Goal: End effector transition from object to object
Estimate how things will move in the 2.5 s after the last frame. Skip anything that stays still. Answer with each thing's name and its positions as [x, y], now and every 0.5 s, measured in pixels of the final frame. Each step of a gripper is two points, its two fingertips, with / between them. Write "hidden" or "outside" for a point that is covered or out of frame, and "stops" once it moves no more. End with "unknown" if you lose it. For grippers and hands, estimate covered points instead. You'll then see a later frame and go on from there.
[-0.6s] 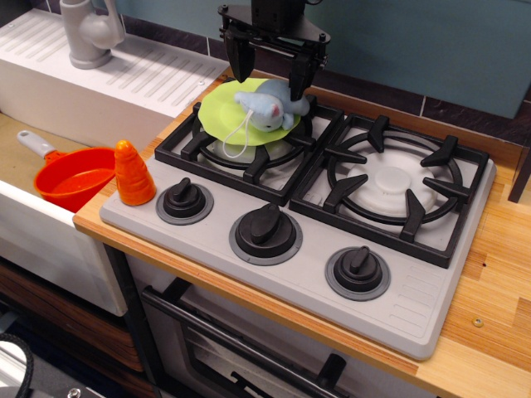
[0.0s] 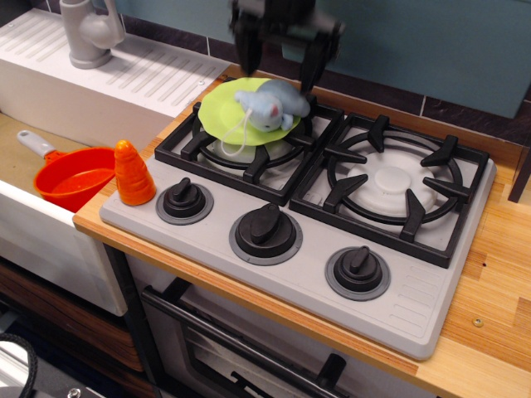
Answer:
black robot gripper: [248, 75]/[304, 93] [251, 38]/[311, 55] [214, 23]/[280, 42] [163, 70]/[223, 93] [146, 125]/[200, 149] [133, 148]/[185, 175]

